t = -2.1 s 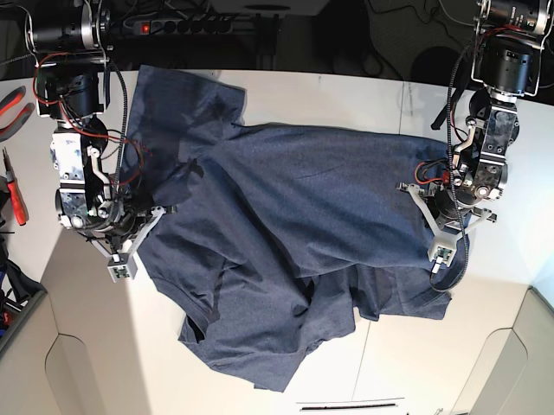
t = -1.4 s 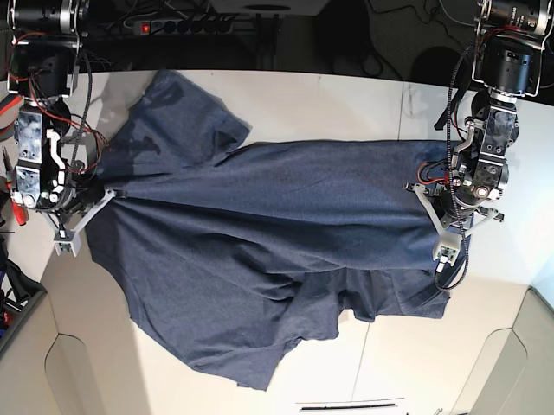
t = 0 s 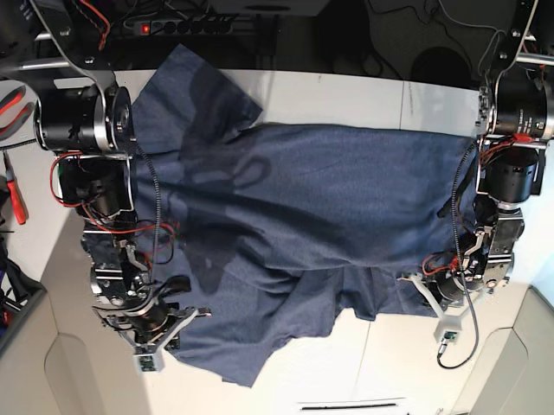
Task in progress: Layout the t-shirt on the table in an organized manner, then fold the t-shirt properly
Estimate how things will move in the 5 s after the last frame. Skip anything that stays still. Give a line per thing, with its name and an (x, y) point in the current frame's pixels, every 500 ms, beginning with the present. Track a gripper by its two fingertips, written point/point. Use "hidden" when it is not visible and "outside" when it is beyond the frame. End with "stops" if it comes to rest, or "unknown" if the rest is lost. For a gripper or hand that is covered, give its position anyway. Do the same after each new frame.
navy blue t-shirt: (253, 220) (253, 220) (252, 219) (251, 217) (251, 217) (251, 217) (251, 216) (256, 210) (262, 202) (264, 199) (265, 198)
robot's left gripper: (418, 293)/(418, 293) (407, 266)/(407, 265) (449, 264)/(448, 264) (468, 252)/(467, 252) (451, 289)/(450, 289) (444, 299)/(443, 299) (464, 312)/(463, 312) stops
robot's right gripper: (173, 345)/(172, 345) (150, 286)/(149, 286) (91, 265)/(91, 265) (83, 253)/(83, 253) (100, 284)/(100, 284) (260, 311)/(260, 311) (360, 207)/(360, 207) (362, 158)/(361, 158) (365, 131)/(365, 131) (396, 200)/(396, 200) (343, 190)/(343, 191)

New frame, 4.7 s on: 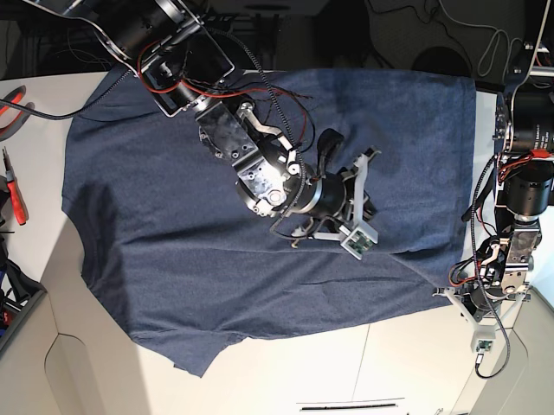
navy blue t-shirt: (264, 199) (266, 197) (270, 192) stops
robot's left gripper: (463, 311)/(463, 311) (464, 312)/(463, 312) (463, 312)/(463, 312) (464, 311)/(463, 311) (463, 311)/(463, 311) (464, 311)/(463, 311) (464, 311)/(463, 310) (463, 307)/(463, 307) (456, 284)/(455, 284) (438, 287)/(437, 288) (464, 183)/(463, 183)
robot's right gripper: (369, 215)/(369, 215) (349, 174)/(349, 175) (356, 154)/(356, 154) (369, 167)/(369, 167) (357, 168)/(357, 169) (343, 144)/(343, 144) (346, 148)/(346, 148) (338, 227)/(337, 227) (224, 273)/(224, 274) (135, 224)/(134, 224) (141, 177)/(141, 177)

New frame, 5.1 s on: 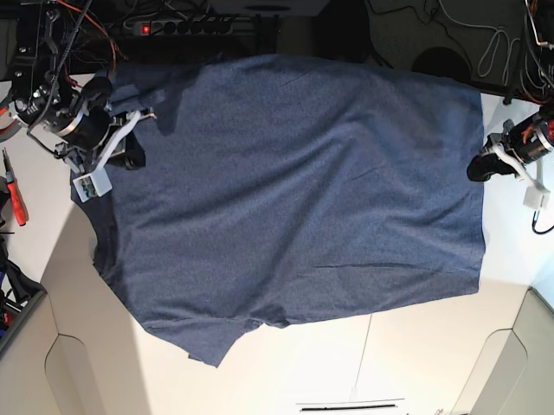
navy blue t-shirt: (271, 189) (271, 189) (271, 189) (271, 191) (271, 198) (271, 203) (271, 203) (269, 206) (266, 212) (259, 219) (250, 218)
robot's left gripper: (469, 172)/(468, 172) (479, 195)/(478, 194) (445, 185)/(444, 184) (441, 203)/(440, 203) (441, 257)/(441, 257) (425, 264)/(424, 264) (452, 231)/(452, 231) (431, 205)/(431, 205) (429, 233)/(429, 233) (433, 243)/(432, 243) (447, 256)/(440, 256)
robot's right gripper: (139, 166)/(139, 166) (134, 196)/(134, 196) (130, 188)/(130, 188) (150, 228)/(149, 228) (156, 242)/(156, 242) (152, 252)/(152, 252) (151, 252)/(151, 252) (151, 252)/(151, 252) (151, 248)/(151, 248) (119, 246)/(119, 246) (113, 260)/(103, 259)

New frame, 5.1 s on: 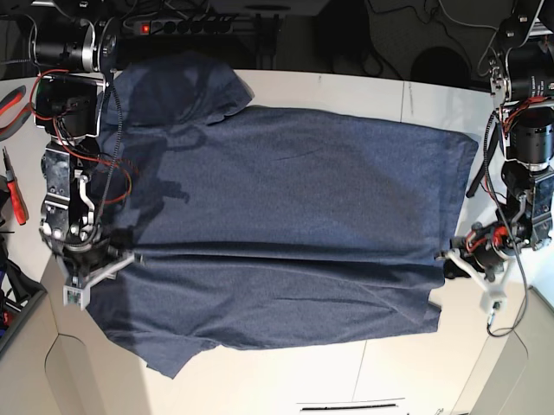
robot's left gripper: (455, 266)/(440, 266) (505, 281)/(490, 279) (536, 280)/(523, 281) (538, 278)/(525, 279) (537, 277)/(525, 278) (537, 277)/(524, 279) (539, 269)/(527, 273) (464, 172)/(454, 174) (500, 168)/(492, 174) (493, 136)/(485, 143) (463, 147)/(453, 151)
robot's right gripper: (111, 273)/(98, 270) (54, 271)/(40, 270) (32, 170)/(17, 170) (59, 153)/(49, 150) (77, 142)/(59, 134) (94, 142)/(77, 131) (96, 132)/(95, 132) stops

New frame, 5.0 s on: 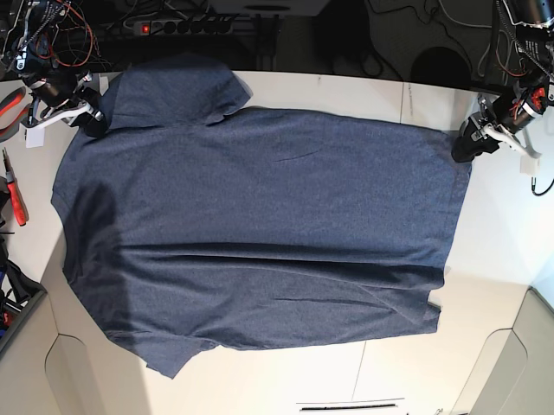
navy blue t-shirt: (248, 218) (252, 215) (262, 208) (267, 206) (265, 218) (262, 230) stops
robot's left gripper: (463, 147)/(453, 151) (468, 147)/(467, 148) (484, 114)/(483, 115) (488, 92)/(487, 93) (500, 128)/(499, 129) (473, 188)/(471, 188) (488, 186)/(486, 187) (494, 183)/(483, 184) (488, 191)/(477, 192) (480, 209)/(469, 208) (456, 201)/(445, 201)
robot's right gripper: (97, 134)/(96, 134) (95, 133)/(94, 133) (86, 112)/(86, 112) (89, 87)/(88, 86) (69, 128)/(69, 127) (117, 208)/(116, 208) (124, 197)/(123, 196) (119, 212)/(97, 206) (75, 212)/(60, 210) (137, 117)/(116, 114) (165, 123)/(146, 119)

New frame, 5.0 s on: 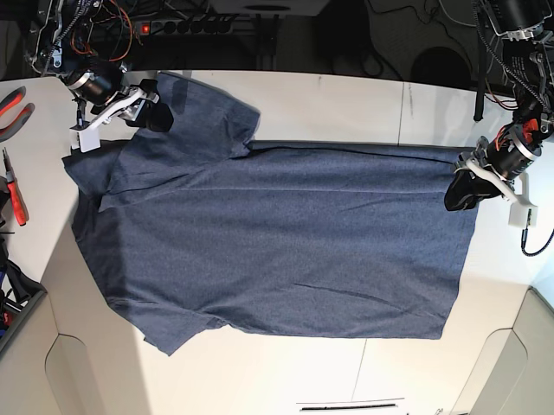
navy blue t-shirt: (262, 231) (263, 231) (265, 236) (267, 239) (267, 239) (267, 239) (267, 241) (272, 231) (277, 198) (278, 187) (278, 184)
robot's left gripper: (456, 201)/(445, 201) (456, 201)/(444, 200) (456, 200)/(444, 200) (455, 200)/(444, 199) (455, 198)/(444, 198) (455, 194)/(455, 194) (436, 173)/(435, 173) (443, 160)/(442, 159) (445, 113)/(444, 113) (439, 104)/(438, 104) (439, 165)/(438, 165)
robot's right gripper: (165, 123)/(146, 119) (194, 112)/(184, 112) (188, 171)/(188, 171) (201, 244)/(187, 246) (193, 249)/(183, 251) (138, 236)/(138, 236) (121, 198)/(121, 198) (123, 172)/(123, 172) (116, 136)/(116, 136) (115, 137)/(115, 137) (107, 220)/(107, 220)

